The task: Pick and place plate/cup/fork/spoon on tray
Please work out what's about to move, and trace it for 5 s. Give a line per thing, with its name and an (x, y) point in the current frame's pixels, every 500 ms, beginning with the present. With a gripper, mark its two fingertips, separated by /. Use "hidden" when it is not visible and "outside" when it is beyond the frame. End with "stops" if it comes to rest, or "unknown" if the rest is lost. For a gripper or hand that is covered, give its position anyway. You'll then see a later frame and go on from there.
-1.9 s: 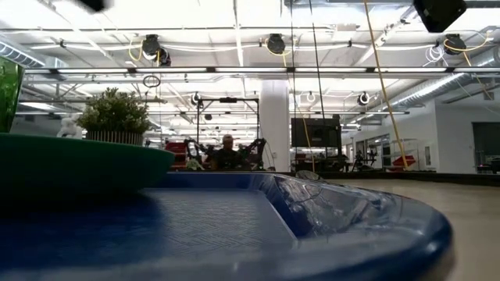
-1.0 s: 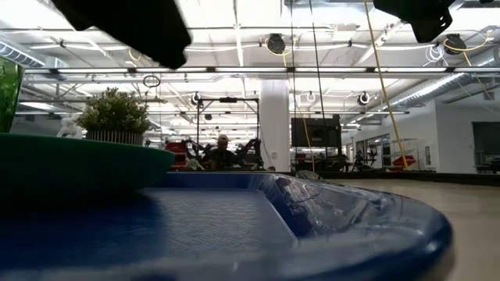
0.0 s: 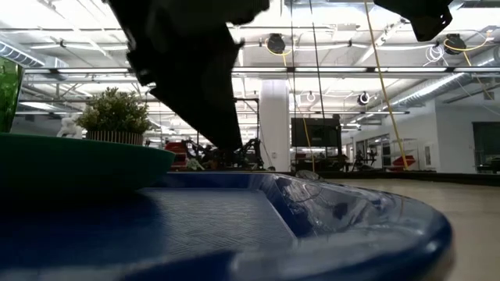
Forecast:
green plate: (77, 165) (72, 165) (68, 165) stops
left gripper: (228, 151)/(240, 148) (210, 146)/(222, 143) (192, 140)/(204, 137) (199, 106)/(214, 99) (226, 44)/(244, 29) (216, 30)/(233, 13) (224, 22)/(240, 6) (238, 21)/(250, 10) (249, 20)/(259, 13) (254, 21)/(263, 14) (263, 20)/(271, 14)

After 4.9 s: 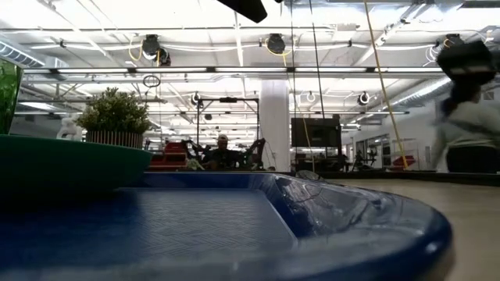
iridescent metal fork: hidden hidden (414, 56) (397, 41) (395, 21) (395, 20) (396, 18) (404, 16) (441, 9) hidden hidden
left gripper: (258, 22)/(266, 15) (283, 14)/(291, 10) (309, 7)/(315, 5) outside (334, 12)/(338, 7) outside outside outside outside outside outside
right gripper: outside outside (422, 72)/(434, 80) (405, 54)/(413, 62) (389, 26)/(397, 34) (390, 24)/(397, 32) (390, 22)/(397, 31) (391, 20)/(398, 30) outside outside outside

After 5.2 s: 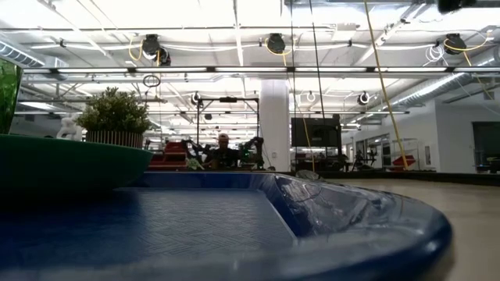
iridescent metal fork: hidden hidden hidden hidden hidden (362, 22) (355, 30) (338, 36) (321, 33) (320, 39) (320, 52)
left gripper: outside outside outside outside outside outside outside outside outside (325, 28)/(354, 25) (322, 44)/(346, 45)
right gripper: outside outside outside outside outside outside outside outside (349, 4)/(355, 8) (340, 15)/(348, 19) (337, 27)/(347, 30)

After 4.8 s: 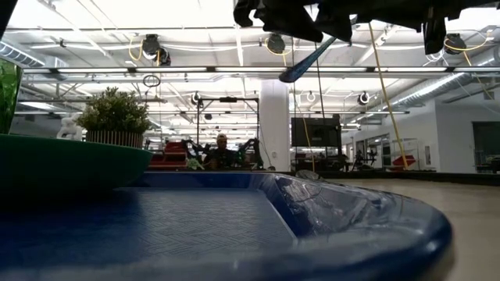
iridescent metal fork: (322, 48) (317, 58) (312, 53) (314, 46) (307, 32) (252, 39) (186, 62) (119, 85) (99, 108) (98, 126) (98, 131)
left gripper: (320, 41)/(348, 41) (327, 50)/(344, 51) (328, 48)/(344, 47) (331, 41)/(346, 42) (321, 34)/(335, 33) (290, 60)/(300, 53) (234, 109)/(244, 105) (177, 157)/(188, 156) (164, 194)/(176, 193) (164, 208)/(176, 205) (163, 211)/(175, 207)
right gripper: (337, 25)/(346, 28) (337, 30)/(348, 32) (336, 20)/(348, 27) (340, 9)/(354, 20) (352, 0)/(364, 4) outside outside outside outside outside outside

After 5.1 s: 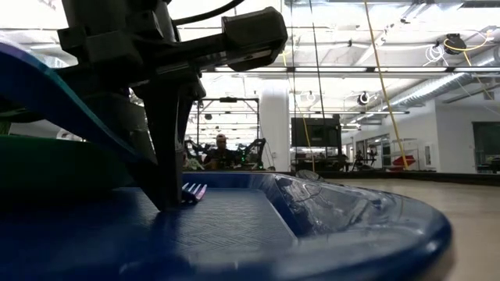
iridescent metal fork: (98, 131) (119, 222) (123, 222) (125, 222) stops
left gripper: (162, 211)/(175, 208) (155, 199)/(187, 200) (177, 173)/(212, 169) (198, 157)/(230, 151) (198, 192)/(230, 188) (209, 170)/(241, 164) (251, 116)/(287, 100) (244, 165)/(282, 144) (312, 138)/(329, 127) (373, 93)/(395, 76) outside

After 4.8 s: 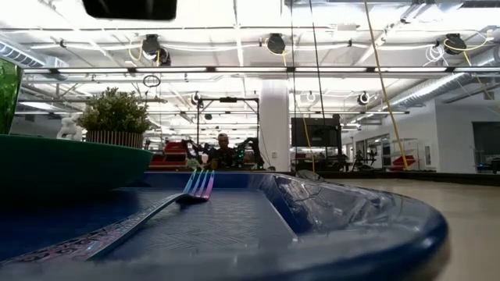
iridescent metal fork: (125, 222) (131, 219) (137, 216) (146, 214) (159, 211) (172, 209) (174, 208) (169, 209) (158, 211) (137, 214) (108, 215)
left gripper: outside outside outside (116, 230)/(132, 222) (169, 215)/(179, 210) (222, 200)/(227, 198) (220, 195)/(224, 193) (205, 194)/(210, 192) (188, 198)/(194, 196) (165, 204)/(172, 202) (139, 211)/(147, 208)

